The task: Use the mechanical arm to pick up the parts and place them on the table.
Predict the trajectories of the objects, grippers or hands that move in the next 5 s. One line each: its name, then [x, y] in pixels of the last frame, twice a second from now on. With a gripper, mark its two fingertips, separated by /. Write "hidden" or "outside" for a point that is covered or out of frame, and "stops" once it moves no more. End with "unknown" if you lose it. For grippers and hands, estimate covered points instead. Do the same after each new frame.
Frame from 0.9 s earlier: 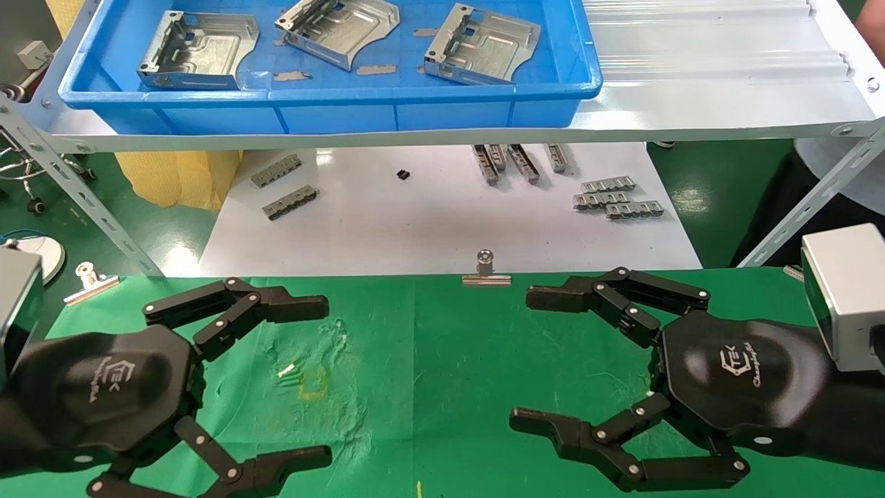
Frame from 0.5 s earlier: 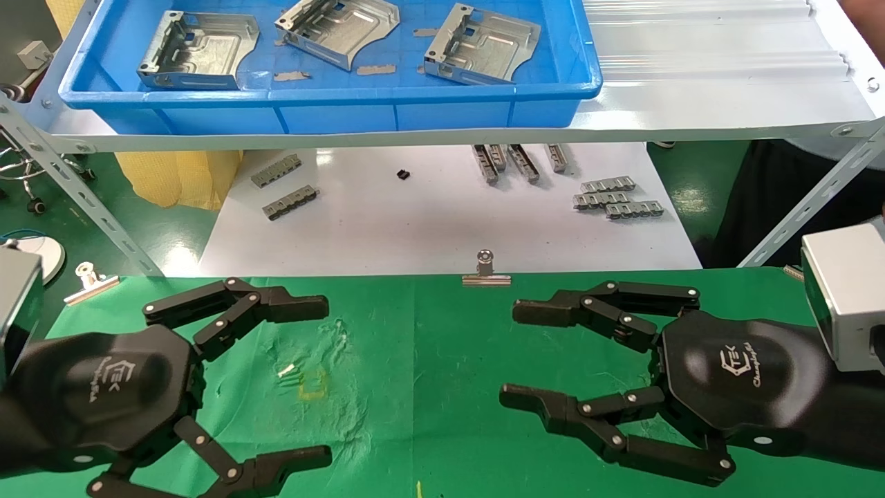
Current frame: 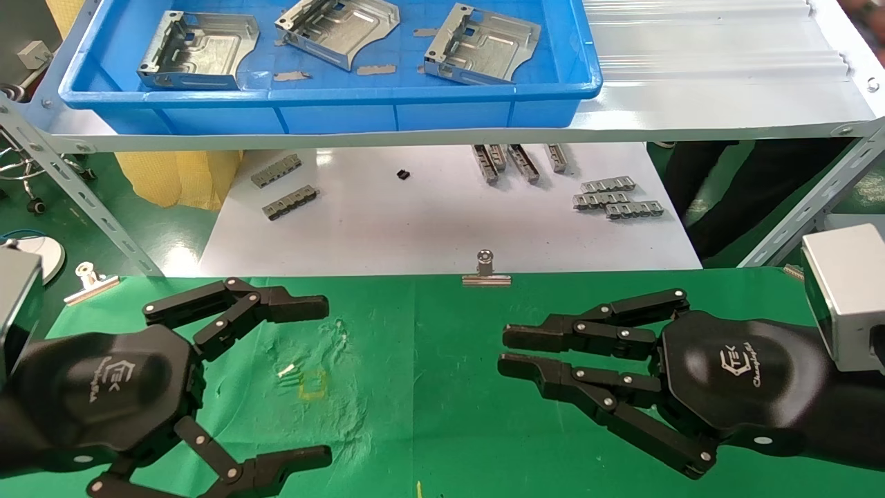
silver metal bracket: [339, 26] [339, 26] [339, 26] [339, 26] [339, 26] [339, 26] [346, 10] [390, 15] [366, 171] [329, 328] [322, 350]
robot's left gripper: [325, 440]/[324, 319] [355, 291]/[340, 195] [363, 13]/outside [347, 11]/outside [339, 14]/outside [329, 7]/outside outside outside [364, 128]/[361, 117] [330, 286]/[329, 277] [326, 317]/[325, 309]
robot's right gripper: [550, 364]/[551, 337] [549, 353]/[549, 347] [549, 353]/[549, 347] [549, 353]/[549, 347] [549, 360]/[550, 341] [554, 382]/[558, 323] [565, 403]/[568, 310] [571, 411]/[573, 305] stops

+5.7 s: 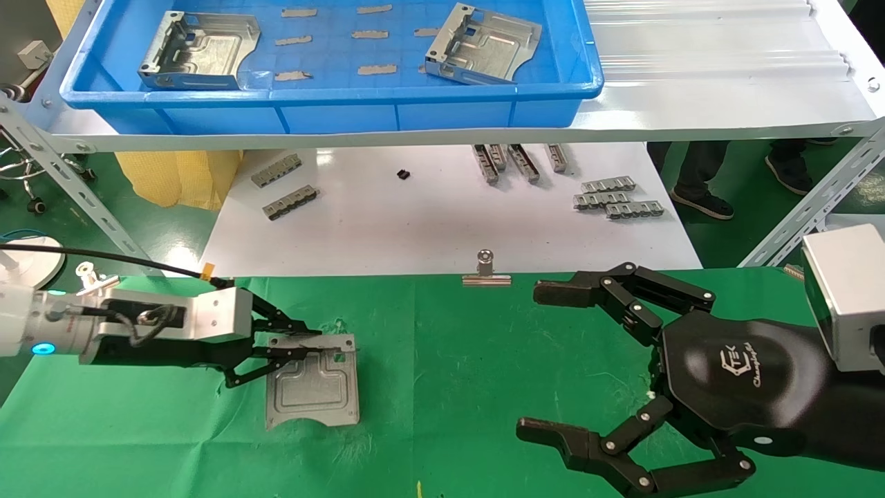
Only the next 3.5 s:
robot's left gripper: [318, 347]/[318, 338] [329, 342]/[329, 326] [334, 330]/[327, 294] [333, 334]/[322, 278] [333, 328]/[318, 263] [330, 338]/[316, 263] [327, 389]/[319, 289] [325, 458]/[326, 329]

